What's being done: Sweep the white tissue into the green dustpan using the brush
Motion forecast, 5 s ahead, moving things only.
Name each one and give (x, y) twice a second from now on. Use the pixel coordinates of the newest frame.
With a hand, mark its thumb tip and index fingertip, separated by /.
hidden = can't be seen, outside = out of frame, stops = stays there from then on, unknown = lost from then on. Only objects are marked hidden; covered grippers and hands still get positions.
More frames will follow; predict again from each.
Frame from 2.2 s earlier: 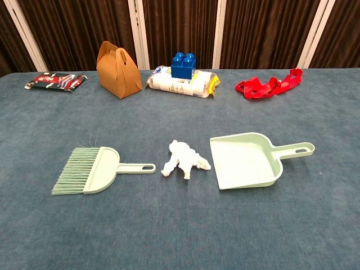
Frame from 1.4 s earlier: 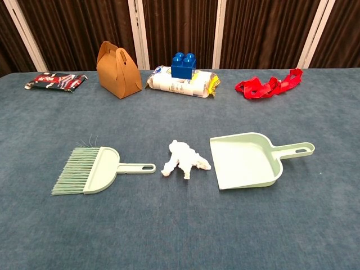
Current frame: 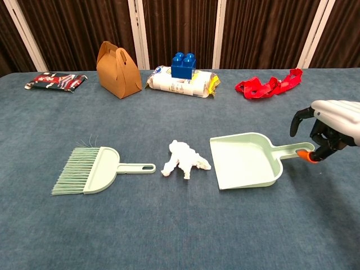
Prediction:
green dustpan: (253, 160) (253, 160) (254, 160) (255, 160) (255, 159) (257, 157) (261, 155) (263, 154) stops
left robot hand: outside outside outside outside outside outside (80, 157)/(88, 138) (109, 169)/(116, 151) (120, 173)/(126, 159) (130, 178)/(134, 162) (130, 173)/(130, 159)
right robot hand: (298, 152)/(292, 135) (299, 159)/(294, 142) (295, 158)/(292, 144) (298, 156)/(295, 143) (298, 152)/(294, 139) (300, 150)/(296, 137) (304, 148)/(300, 135) (307, 147)/(303, 135) stops

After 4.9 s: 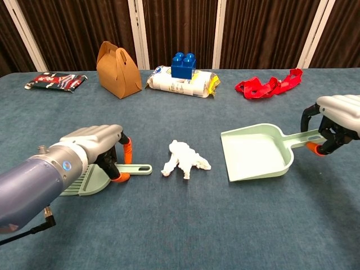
green hand brush: (94, 172) (110, 154) (124, 154) (155, 150) (201, 140) (217, 111) (177, 94) (157, 98) (154, 110) (182, 125) (228, 127)
green dustpan: (264, 151) (259, 157) (247, 161) (246, 158) (245, 152) (251, 154) (246, 156) (238, 155) (235, 150) (242, 147) (243, 147)
crumpled white tissue: (174, 157) (174, 157) (173, 157) (174, 157) (196, 159) (204, 139) (188, 141) (187, 140) (186, 139) (193, 135) (204, 137)
crumpled white tissue: (193, 162) (193, 162) (192, 162) (192, 162) (207, 161) (223, 146) (203, 156) (197, 156) (197, 152) (209, 149) (231, 147)
left robot hand: (128, 177)/(128, 163) (138, 147)/(138, 134) (151, 148)/(151, 134) (180, 142)/(179, 128) (224, 128)/(220, 114) (234, 95)/(229, 80) (189, 79)/(186, 64) (166, 82)/(164, 68) (165, 98)/(164, 82) (200, 116)/(199, 101) (249, 115)/(246, 99)
right robot hand: (308, 145)/(304, 132) (304, 148)/(299, 136) (290, 151)/(286, 138) (289, 148)/(285, 135) (290, 141)/(285, 128) (295, 143)/(291, 130) (290, 146)/(286, 133) (281, 145)/(278, 133) (279, 142)/(276, 129) (286, 139)/(282, 126) (287, 138)/(284, 126)

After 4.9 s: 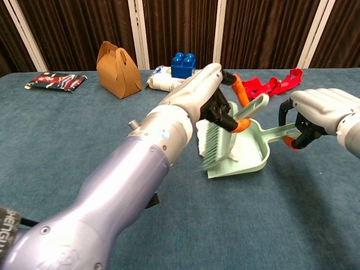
green hand brush: (226, 133) (237, 100) (199, 102) (208, 119) (242, 120) (244, 97) (206, 55) (149, 45) (97, 83) (125, 123) (137, 146)
green dustpan: (241, 147) (253, 146) (246, 147) (248, 148) (248, 147) (253, 149) (256, 155) stops
crumpled white tissue: (204, 137) (204, 136) (202, 136) (210, 136) (226, 133) (230, 140) (231, 148) stops
crumpled white tissue: (226, 147) (252, 146) (242, 147) (243, 149) (249, 149) (256, 151) (259, 159) stops
left robot hand: (249, 122)/(246, 106) (250, 87)/(245, 71) (211, 90)/(209, 74) (222, 110)/(220, 94) (258, 109)/(255, 92) (258, 83)/(253, 64) (217, 36)/(209, 16) (153, 35)/(156, 15) (79, 73)/(88, 61) (57, 75)/(88, 18) (30, 76)/(62, 2)
right robot hand: (285, 138)/(281, 126) (297, 137)/(293, 125) (290, 139)/(286, 126) (292, 140)/(288, 127) (291, 138)/(288, 125) (298, 138)/(292, 122) (304, 136)/(287, 105) (318, 130)/(299, 97) (324, 123)/(305, 89) (327, 118)/(308, 84) (339, 112)/(319, 76)

